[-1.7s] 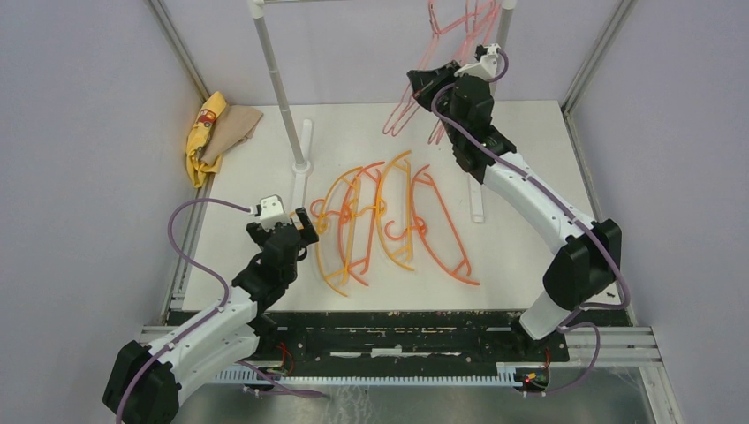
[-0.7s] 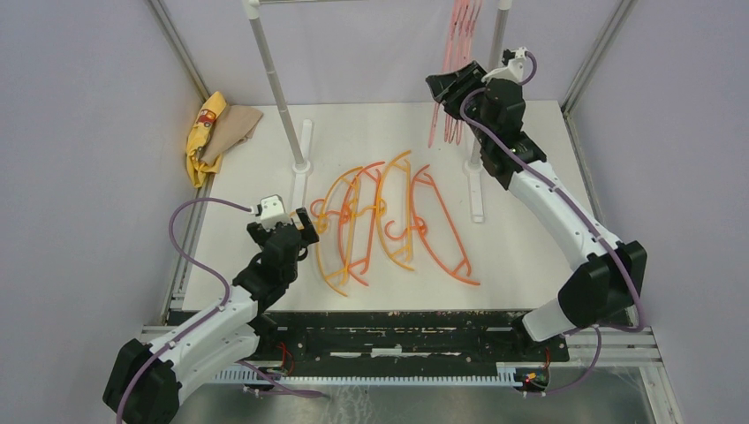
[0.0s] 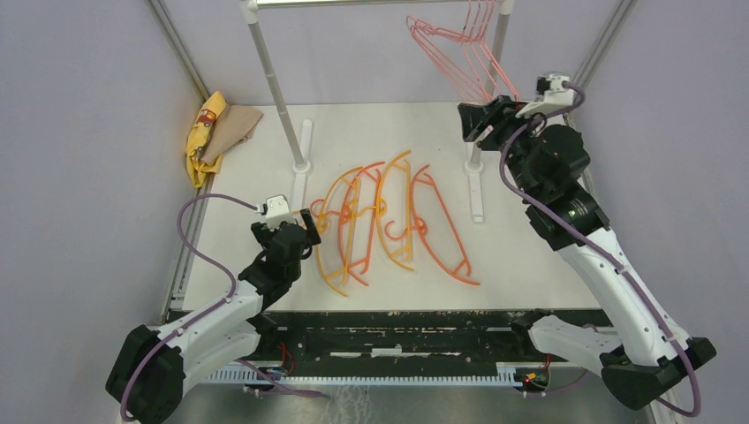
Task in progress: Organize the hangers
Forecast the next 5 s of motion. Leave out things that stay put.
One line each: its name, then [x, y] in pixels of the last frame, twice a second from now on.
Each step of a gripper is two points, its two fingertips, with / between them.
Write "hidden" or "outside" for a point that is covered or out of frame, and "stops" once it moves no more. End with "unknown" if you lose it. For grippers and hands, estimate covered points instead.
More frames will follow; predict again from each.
yellow plastic hanger: [335, 228] [335, 228] [335, 228] [335, 228] [335, 228] [335, 228] [335, 228] [337, 220] [339, 183] [331, 108] [319, 57]
pink wire hanger: [462, 68] [461, 69] [457, 71] [450, 72] [443, 71] [437, 67] [437, 64] [437, 65] [439, 68] stops
pink wire hanger: [469, 68] [468, 69] [465, 71] [459, 72] [453, 72] [448, 67] [448, 64] [447, 65] [448, 68] stops
pink wire hanger: [476, 68] [475, 69] [473, 71] [469, 72] [463, 72] [459, 67] [459, 64] [457, 65] stops
robot's left gripper: [277, 230]/[309, 221] [278, 230]/[310, 222] [278, 228]/[310, 220] [278, 228]/[310, 220] [277, 230]/[307, 220] [248, 236]/[274, 214] stops
robot's right gripper: [460, 104]/[483, 105] [380, 187]/[395, 177] [375, 239]/[386, 232] [376, 245]/[386, 239] [356, 252]/[366, 245] [321, 265]/[333, 253] [311, 269]/[325, 258] [323, 259]/[323, 259] [336, 231]/[336, 231] [306, 151]/[306, 151] [293, 93]/[293, 93]

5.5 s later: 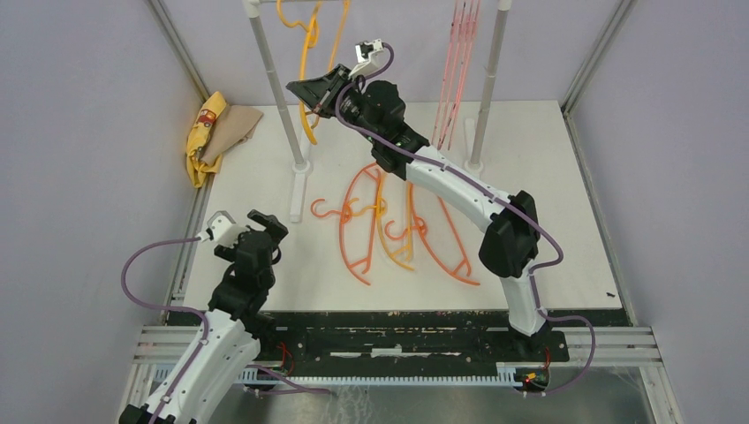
yellow plastic hanger: [318, 50] [321, 49] [314, 51] [312, 59] [319, 62] [313, 63] [311, 65] [307, 63] [298, 61] [301, 65] [319, 60]
robot's right gripper: [292, 84]/[292, 84] [294, 73]/[294, 73] [293, 74]/[294, 75] [310, 107]/[329, 113] [353, 162]/[384, 155] [382, 244]/[402, 232] [384, 263]/[401, 252] [379, 262]/[396, 250] [369, 254]/[386, 241] [379, 243]/[394, 234] [385, 244]/[385, 244]

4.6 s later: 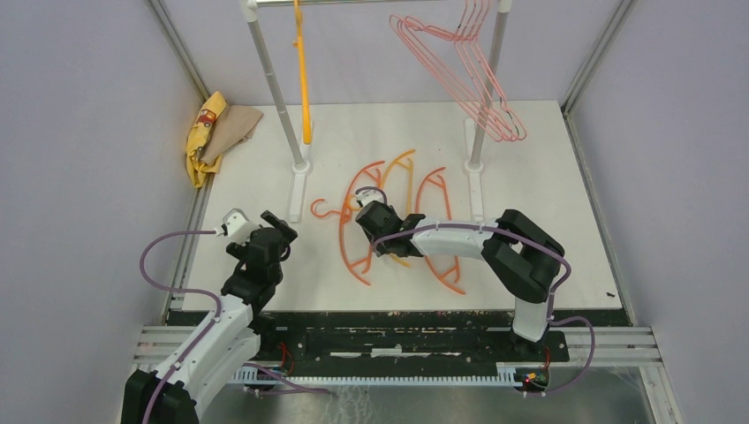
yellow plastic hanger: [302, 66] [321, 58] [318, 58] [311, 61] [305, 64] [301, 65] [298, 63] [294, 61] [297, 62] [300, 64] [304, 64]
yellow plastic hanger: [392, 207] [387, 204] [373, 192] [373, 180] [388, 155] [389, 129] [369, 92] [350, 54] [334, 52] [320, 57] [314, 62]
robot's right gripper: [380, 243]/[393, 236] [388, 245]/[388, 245] [389, 243]/[389, 243] [384, 228]/[384, 228] [403, 209]/[403, 209] [383, 173]/[383, 173] [344, 111]/[344, 111] [335, 84]/[335, 84] [328, 89]/[328, 89] [306, 95]/[306, 95] [315, 117]/[330, 117]

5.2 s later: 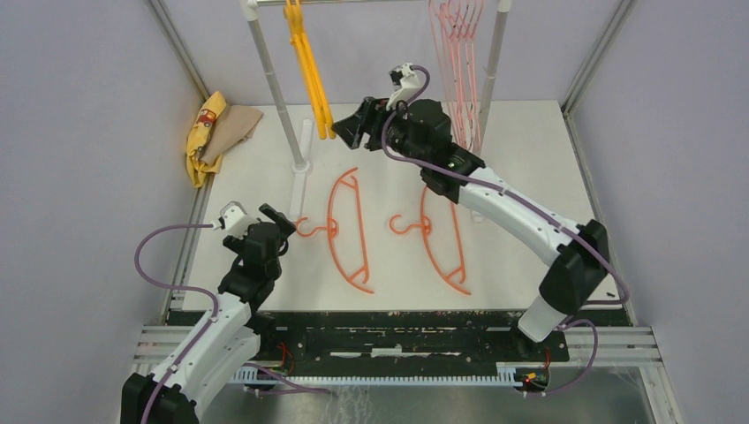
yellow plastic hanger: [311, 64] [312, 63] [320, 61] [315, 62] [317, 60] [321, 59] [320, 59] [326, 56] [322, 57] [315, 62] [311, 64]
orange plastic hanger: [438, 230] [438, 230] [438, 230] [436, 230] [425, 230] [390, 207] [381, 184] [390, 169] [397, 169] [386, 137] [364, 83]
robot's right gripper: [333, 126]/[355, 122] [389, 222]/[412, 210] [421, 255]/[442, 246] [427, 267]/[444, 262] [430, 263]/[430, 263] [387, 240]/[387, 240] [378, 216]/[378, 216] [387, 210]/[387, 210] [403, 216]/[403, 216] [377, 180]/[377, 180] [360, 119]/[360, 119]

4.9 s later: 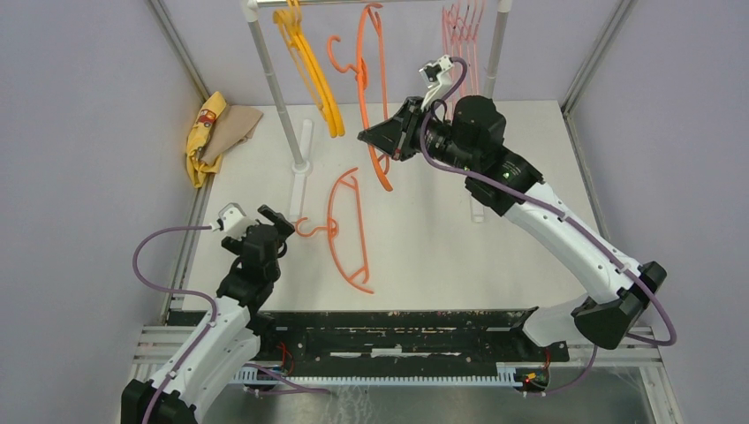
orange plastic hanger: [367, 89] [354, 65] [342, 54] [334, 58] [328, 62] [322, 66] stops
orange plastic hanger: [343, 230] [343, 230] [343, 230] [343, 230] [343, 230] [343, 230] [343, 230] [343, 230] [368, 223] [392, 186] [390, 164]
robot's right gripper: [362, 133]/[362, 133] [347, 96]/[347, 96] [332, 74]/[332, 74] [323, 82]/[323, 82] [332, 104]/[340, 106] [341, 164]/[362, 152] [346, 281]/[361, 265] [334, 276]/[347, 262] [347, 265]/[347, 265] [391, 227]/[391, 227] [394, 212]/[394, 212]

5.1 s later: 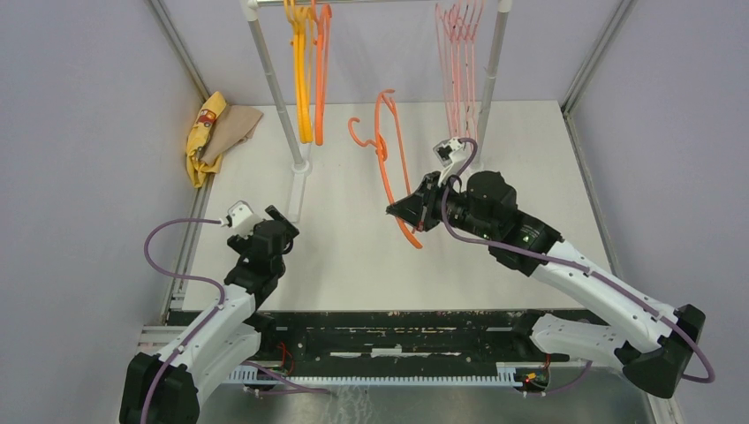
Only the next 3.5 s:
orange plastic hanger: [390, 162] [364, 71] [361, 61] [366, 50] [362, 58] [357, 67] stops
robot's right gripper: [389, 207]/[389, 207] [357, 119]/[357, 119] [355, 95]/[355, 95] [358, 80]/[358, 80] [354, 86]/[355, 86] [364, 115]/[385, 117] [400, 215]/[428, 207] [420, 226]/[450, 219]

